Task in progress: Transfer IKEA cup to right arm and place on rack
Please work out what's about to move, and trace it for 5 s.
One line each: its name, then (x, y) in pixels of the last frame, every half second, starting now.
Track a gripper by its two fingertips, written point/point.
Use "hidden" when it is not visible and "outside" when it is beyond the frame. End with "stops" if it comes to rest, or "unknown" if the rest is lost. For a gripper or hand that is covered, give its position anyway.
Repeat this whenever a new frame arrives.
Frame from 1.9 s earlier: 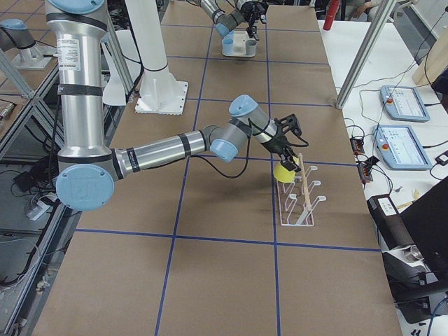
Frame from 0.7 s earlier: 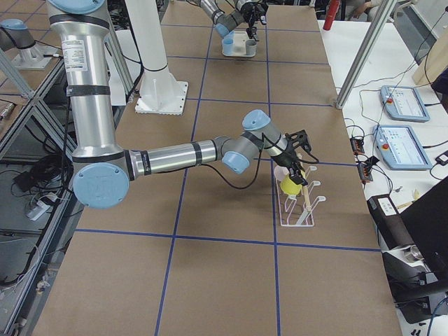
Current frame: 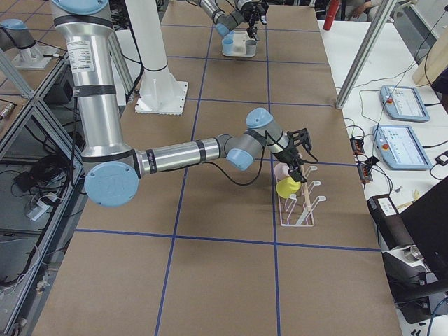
white cup: (251, 36) (251, 36) (251, 36) (251, 36) (251, 36) (251, 36) (251, 36) (251, 36) (251, 34) (256, 25) (261, 17)
robot's left gripper: (259, 40)/(265, 25) (258, 39)/(262, 27) (262, 25)/(260, 20) (266, 9)/(261, 13) (264, 12)/(261, 18) (261, 16)/(259, 22) (257, 24)/(255, 29) (254, 29)/(252, 33) (251, 33)/(251, 33) (255, 21)/(255, 22) (261, 6)/(261, 6)
robot's right gripper: (302, 166)/(305, 181) (301, 150)/(303, 168) (290, 129)/(292, 147) (271, 115)/(272, 134) (266, 113)/(266, 130) (266, 113)/(266, 131) (265, 115)/(266, 132) (264, 116)/(265, 133) (263, 116)/(263, 133) (261, 115)/(262, 132) (259, 103)/(259, 120)

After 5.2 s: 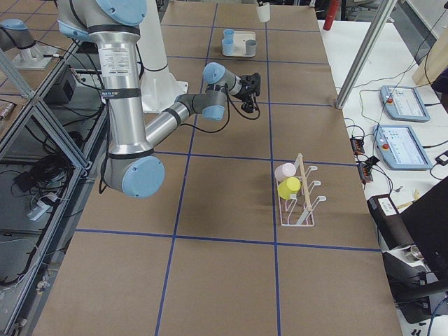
white cup: (263, 13) (259, 14) (255, 15) (250, 15) (247, 16) (242, 17) (237, 19) (234, 20) stops
robot's left gripper: (263, 10)/(263, 10) (261, 26)/(262, 26) (255, 21)/(256, 20) (248, 22)/(248, 22) (244, 22)/(244, 22) (239, 25)/(239, 24) (234, 27)/(235, 27) (231, 30)/(231, 30) stops
robot's right gripper: (257, 89)/(257, 107) (252, 62)/(249, 82) (248, 41)/(242, 61) (244, 34)/(236, 53) (239, 26)/(231, 45) (239, 21)/(231, 40) stops

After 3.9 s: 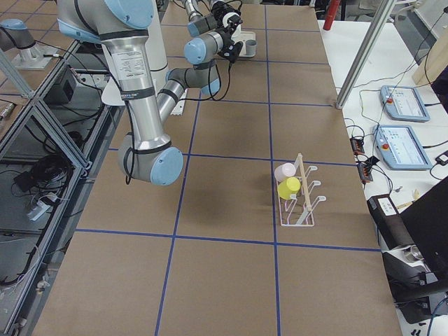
white cup: (232, 22) (232, 22) (232, 23) (232, 24) (231, 25) (237, 36) (246, 53) (255, 70) (264, 108) (273, 153) (277, 180)
robot's left gripper: (229, 31)/(229, 30) (229, 31)/(229, 31) (229, 32)/(229, 32) (229, 33)/(229, 33) (229, 33)/(229, 33) (226, 38)/(234, 25) (232, 37)/(240, 19) (240, 40)/(244, 26) (247, 42)/(247, 33) (253, 36)/(247, 33) (256, 30)/(249, 31)
robot's right gripper: (241, 22)/(234, 40) (241, 22)/(234, 41) (240, 22)/(233, 41) (240, 23)/(232, 41) (239, 25)/(234, 39) (240, 26)/(235, 39) (245, 38)/(241, 52) (257, 62)/(255, 77) (279, 95)/(278, 110) (289, 153)/(287, 169) (281, 173)/(279, 188)

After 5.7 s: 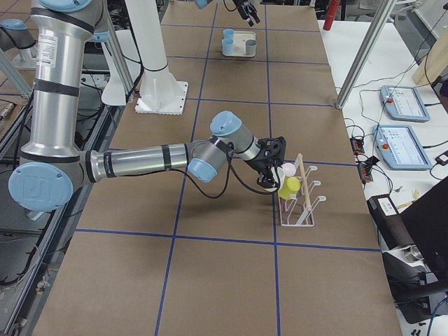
white cup: (275, 179) (283, 187) (291, 195) (294, 197) (295, 197) (294, 198) (292, 199) (291, 201) stops
robot's left gripper: (260, 23)/(254, 26) (261, 20)/(255, 23) (261, 19)/(255, 21) (261, 18)/(254, 21) (261, 18)/(254, 20) (261, 18)/(254, 21) (261, 18)/(254, 21) (260, 17)/(254, 20) (261, 17)/(255, 19) (263, 8)/(257, 14) outside/(254, 6)
robot's right gripper: (280, 171)/(278, 186) (296, 182)/(293, 197) (299, 189)/(296, 204) (302, 187)/(299, 203) (302, 188)/(299, 204) (303, 188)/(300, 203) (303, 188)/(301, 203) (301, 190)/(298, 205) (299, 188)/(295, 208) (295, 165)/(291, 186) (270, 140)/(267, 160)

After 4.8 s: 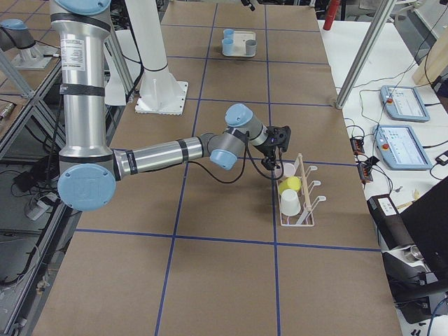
light blue cup: (228, 35) (228, 35) (228, 35) (228, 35) (228, 35) (228, 35) (228, 35) (228, 35) (228, 35) (228, 35) (243, 26)
robot's left gripper: (262, 2)/(255, 10) outside/(249, 4) outside/(237, 0) outside/(233, 5) (238, 11)/(235, 16) (240, 19)/(237, 24) (237, 24)/(234, 29) (235, 27)/(231, 32) (232, 31)/(230, 35) (231, 33)/(231, 33) (239, 20)/(239, 21)
robot's right gripper: (282, 147)/(278, 167) (254, 139)/(254, 158) (237, 127)/(242, 145) (233, 120)/(239, 138) (236, 128)/(241, 145) (239, 130)/(243, 148) stops

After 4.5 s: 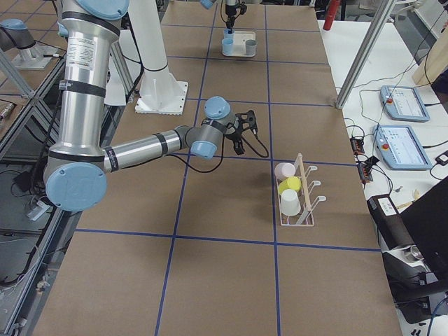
light blue cup: (228, 35) (243, 26) (258, 18) (265, 20) (268, 28) (269, 33) (268, 30) (267, 27) stops
robot's left gripper: (231, 33)/(231, 33) (239, 20)/(239, 20) (258, 11)/(258, 11) (265, 22)/(265, 22) (270, 33)/(270, 33) (267, 38)/(267, 38) (266, 36)/(266, 36) stops
robot's right gripper: (240, 133)/(243, 151) (239, 133)/(243, 151) (246, 120)/(247, 139) (254, 95)/(252, 115) (256, 78)/(252, 98) (258, 63)/(252, 84) (258, 53)/(250, 73) (257, 48)/(249, 67) (257, 46)/(249, 65) (255, 42)/(247, 61) (254, 38)/(246, 57)

